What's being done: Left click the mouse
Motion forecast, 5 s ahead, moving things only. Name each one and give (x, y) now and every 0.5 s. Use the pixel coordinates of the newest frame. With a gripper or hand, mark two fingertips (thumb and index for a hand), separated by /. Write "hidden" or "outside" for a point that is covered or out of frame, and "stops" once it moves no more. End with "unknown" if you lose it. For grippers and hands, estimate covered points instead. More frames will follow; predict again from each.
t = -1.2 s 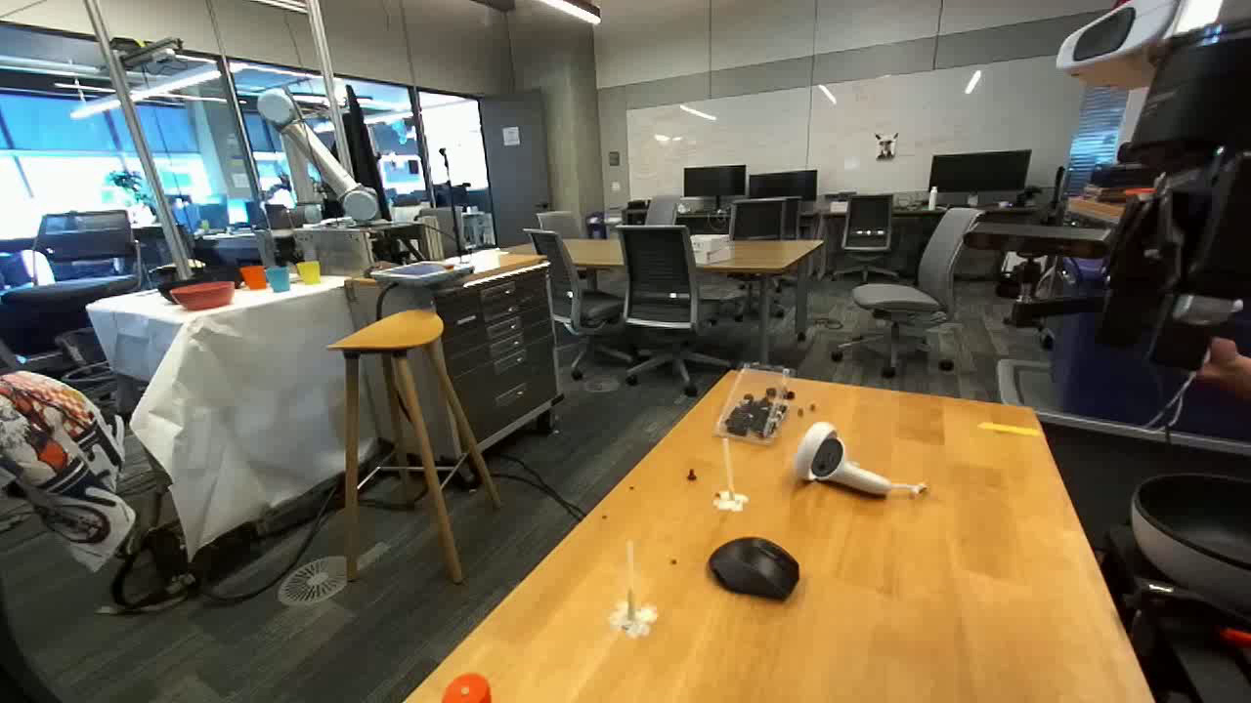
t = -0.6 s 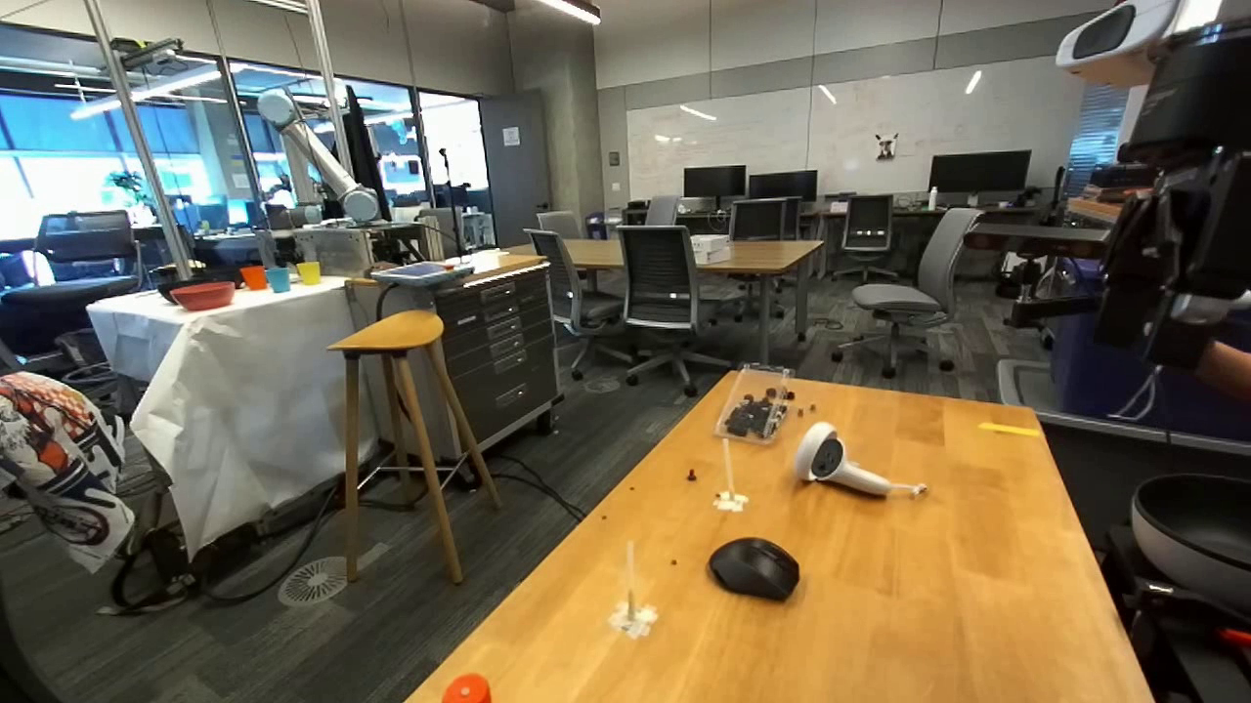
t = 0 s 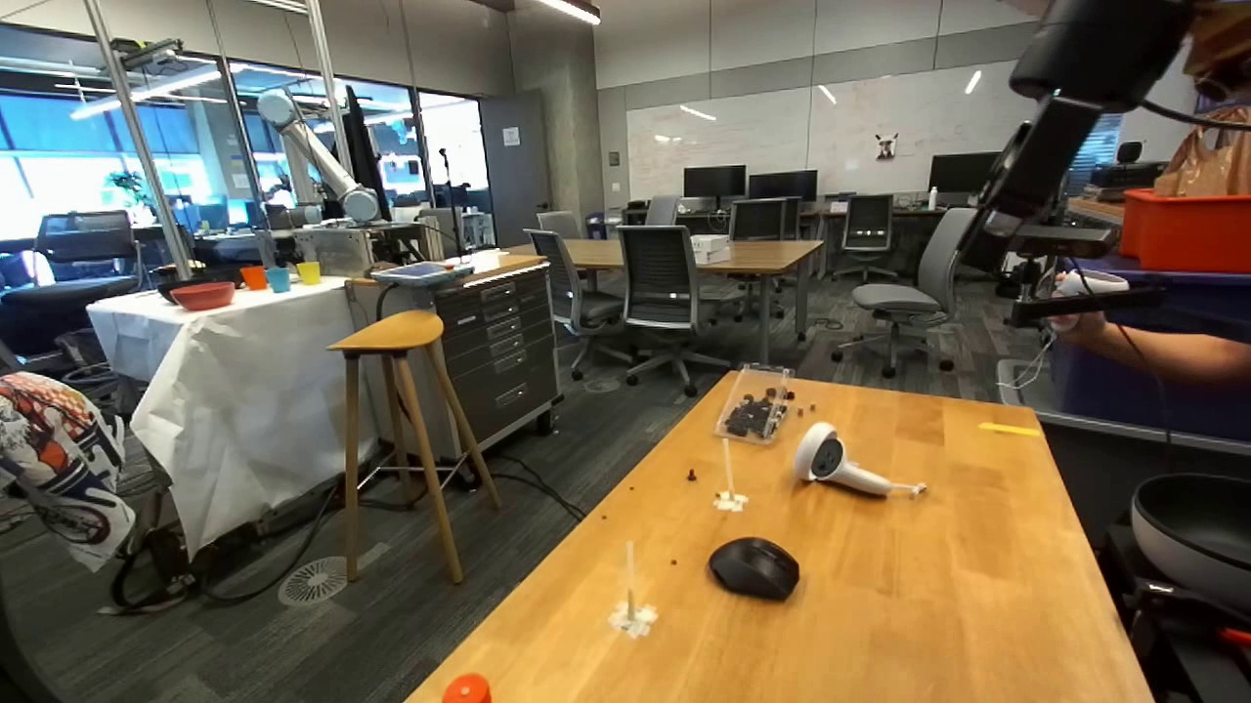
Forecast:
human hand: (1067, 287)/(1050, 309) (1018, 307)/(1002, 327) outside outside outside outside outside outside outside outside (994, 338)/(976, 354)
gripper: (970, 254)/(976, 268) (854, 274)/(839, 284) (790, 342)/(787, 344) (784, 407)/(780, 411) (796, 458)/(791, 462) (803, 499)/(799, 503) (800, 528)/(795, 532) (795, 547)/(790, 552) (789, 553)/(785, 558) (771, 530)/(766, 535) (738, 450)/(732, 453)

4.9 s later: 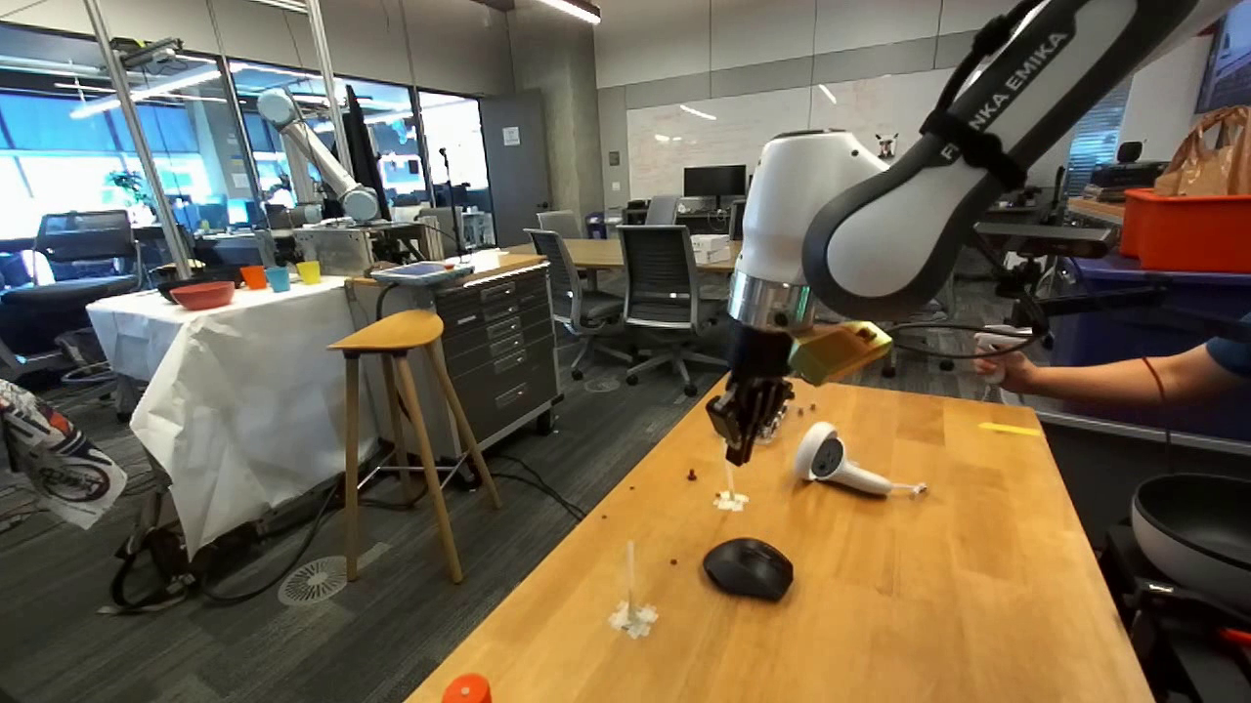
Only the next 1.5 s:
human hand: (993, 342)/(975, 357) (998, 320)/(981, 335) (1007, 307)/(990, 321) (1018, 289)/(1003, 305)
gripper: (741, 461)/(736, 464) (728, 393)/(721, 395) (739, 358)/(731, 361) (760, 332)/(740, 337)

